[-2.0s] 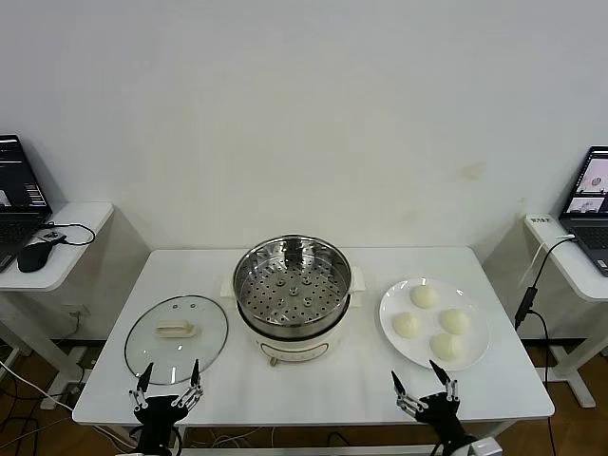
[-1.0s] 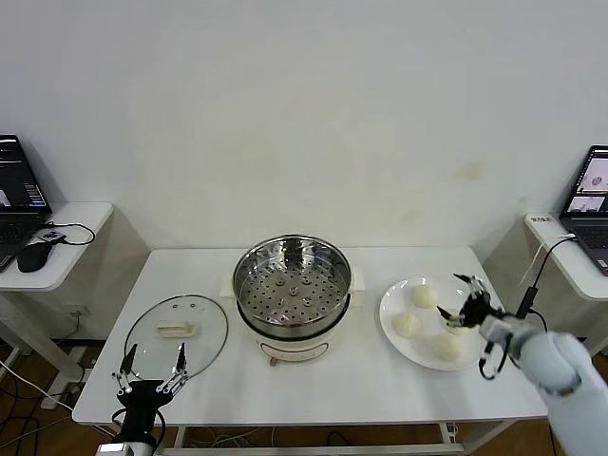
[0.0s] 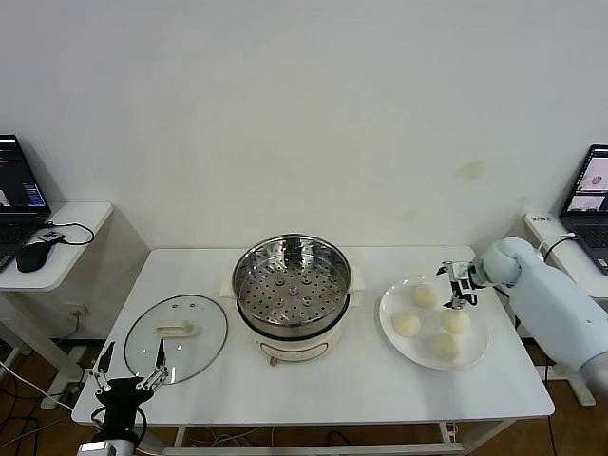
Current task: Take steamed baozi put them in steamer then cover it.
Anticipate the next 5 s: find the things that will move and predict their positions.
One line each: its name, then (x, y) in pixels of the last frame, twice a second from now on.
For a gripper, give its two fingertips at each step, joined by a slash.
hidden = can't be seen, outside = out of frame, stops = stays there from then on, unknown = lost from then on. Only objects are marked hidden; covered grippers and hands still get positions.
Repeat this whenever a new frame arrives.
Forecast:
white baozi: (425, 296) (425, 296) (425, 295) (428, 288) (412, 280) (369, 270) (325, 260) (298, 255) (293, 259) (289, 262) (289, 262)
robot's left gripper: (111, 342)/(159, 339) (108, 341)/(156, 338) (109, 340)/(157, 338) (111, 339)/(159, 338) (120, 340)/(167, 338) (123, 347)/(168, 344) (113, 348)/(159, 343) (111, 346)/(156, 341) (111, 345)/(157, 340) (108, 344)/(155, 338) (108, 337)/(155, 333)
robot's right gripper: (435, 276)/(440, 306) (423, 281)/(428, 309) (423, 286)/(427, 309) (428, 284)/(431, 305) (412, 250)/(415, 273) (360, 218)/(367, 242) (300, 241)/(315, 262) (282, 255)/(301, 270) (276, 254)/(302, 269) (290, 235)/(315, 258) (374, 234)/(390, 267)

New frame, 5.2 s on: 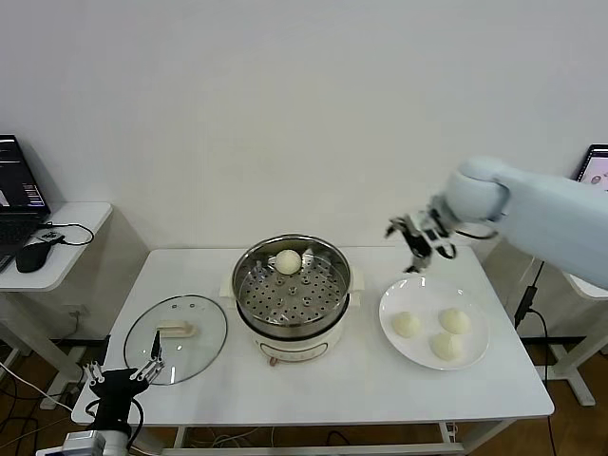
white baozi: (407, 325) (407, 325) (407, 325) (407, 325) (407, 325) (409, 313) (382, 270) (335, 245) (288, 266) (262, 279) (259, 283)
robot's left gripper: (108, 335)/(156, 331) (106, 340)/(154, 336) (97, 344)/(145, 340) (95, 343)/(144, 339) (95, 344)/(144, 339) (96, 341)/(144, 336) (101, 336)/(149, 333) (97, 335)/(146, 331) stops
robot's right gripper: (405, 251)/(420, 285) (428, 291)/(441, 325) (416, 308)/(426, 340) (406, 312)/(415, 341) (403, 313)/(410, 337) (408, 299)/(415, 322) (389, 245)/(394, 270) (324, 237)/(326, 262) (277, 261)/(277, 285) (263, 270)/(261, 294) (269, 259)/(268, 292)

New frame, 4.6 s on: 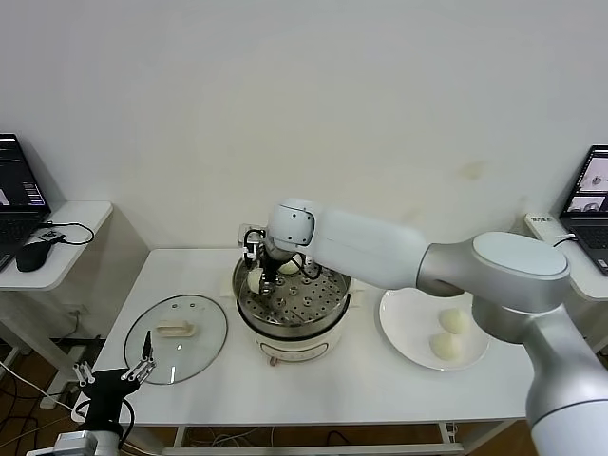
white baozi: (447, 347) (447, 347) (447, 347) (447, 347) (447, 347) (448, 344) (449, 341) (447, 332) (416, 281) (349, 256) (301, 278)
robot's left gripper: (97, 335)/(146, 331) (93, 333)/(143, 329) (102, 334)/(151, 331) (105, 340)/(153, 337) (102, 346)/(150, 343) (96, 347)/(145, 344) (95, 347)/(144, 344) (95, 342)/(145, 339) (97, 336)/(146, 333) (89, 334)/(140, 330) (80, 332)/(131, 327)
robot's right gripper: (263, 269)/(261, 294) (276, 255)/(276, 288) (362, 253)/(371, 288) (436, 296)/(449, 331) (456, 322)/(468, 358) (450, 330)/(459, 363) (447, 335)/(454, 361) (446, 322)/(452, 347) (413, 263)/(418, 288) (337, 235)/(345, 262) (289, 274)/(306, 296)

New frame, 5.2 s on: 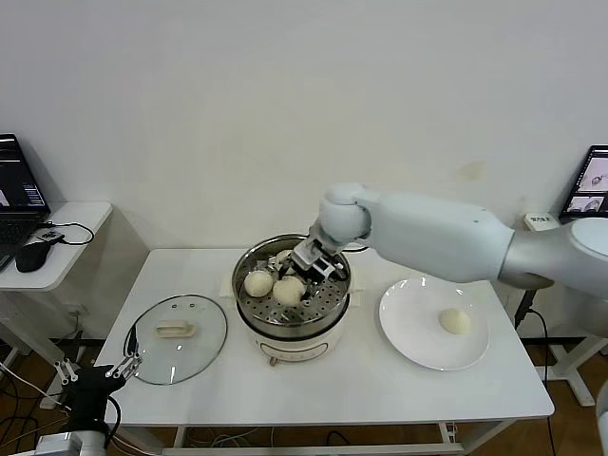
white baozi: (290, 292) (285, 304) stops
white baozi: (455, 321) (455, 321) (455, 321) (455, 321) (455, 321) (455, 321) (455, 321) (455, 321) (456, 320) (451, 298) (405, 283)
robot's left gripper: (79, 331)/(131, 326) (80, 332)/(132, 326) (81, 328)/(132, 323) (80, 319)/(132, 315) (94, 317)/(145, 315) (95, 324)/(145, 322) (90, 329)/(140, 326) (89, 329)/(139, 326) (90, 328)/(140, 326) (90, 325)/(141, 322) (95, 323)/(145, 321)
robot's right gripper: (279, 285)/(300, 305) (272, 301)/(297, 315) (272, 293)/(305, 310) (312, 249)/(338, 276) (409, 252)/(424, 286) (451, 285)/(461, 318) (449, 299)/(457, 330) (451, 308)/(458, 338) (455, 311)/(460, 334) (453, 294)/(458, 314) (406, 240)/(410, 262)

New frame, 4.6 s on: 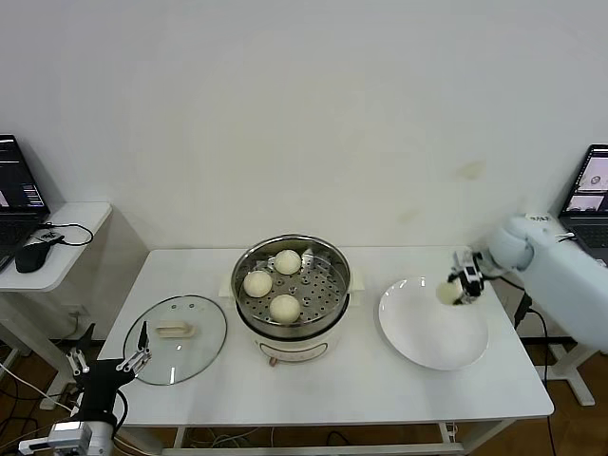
white baozi: (450, 293) (393, 280) (336, 267) (312, 276) (313, 279) stops
robot's left gripper: (91, 324)/(142, 321) (95, 323)/(144, 321) (91, 324)/(141, 321) (90, 324)/(139, 321) (91, 324)/(140, 320) (89, 322)/(139, 319) (99, 324)/(147, 321) (100, 324)/(149, 326) (129, 311)/(156, 330) (155, 314)/(164, 336) (162, 308)/(167, 331)
robot's right gripper: (448, 283)/(452, 304) (393, 234)/(396, 258) (331, 246)/(333, 269) (314, 267)/(316, 289) (315, 266)/(317, 293) (318, 244)/(318, 278) (324, 225)/(306, 258) (402, 231)/(367, 249) (513, 289)/(469, 292) (558, 326)/(511, 321) (570, 343)/(522, 336)

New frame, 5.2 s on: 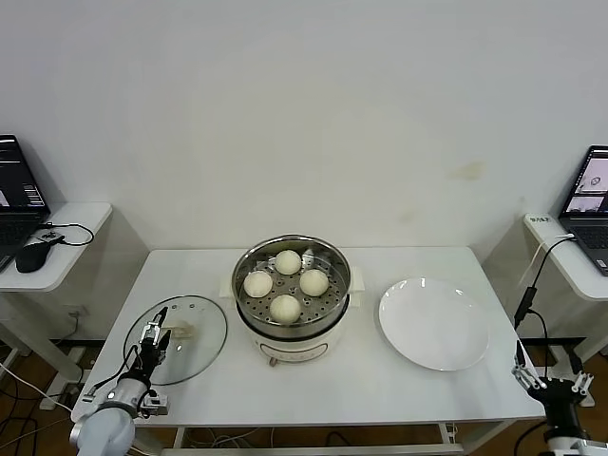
glass lid with cream handle: (177, 339) (177, 339) (177, 339) (176, 338) (175, 337) (163, 332) (139, 314) (168, 293) (224, 284) (257, 276) (281, 276)
robot's left gripper: (165, 307)/(169, 330) (168, 301)/(171, 324) (168, 298)/(172, 321) (169, 297)/(173, 317) (171, 306)/(173, 312) (164, 302)/(165, 304) (129, 285)/(130, 287) (148, 253)/(150, 256) (221, 249)/(222, 252) (247, 239)/(247, 242) (276, 237)/(277, 239)
robot's right gripper: (573, 347)/(524, 341) (578, 353)/(529, 345) (574, 356)/(526, 348) (567, 358)/(519, 351) (562, 360)/(515, 353) (561, 360)/(514, 354) (550, 359)/(504, 354) (527, 357)/(482, 356) (497, 352)/(455, 354) (480, 353)/(440, 357) (475, 360)/(436, 364)

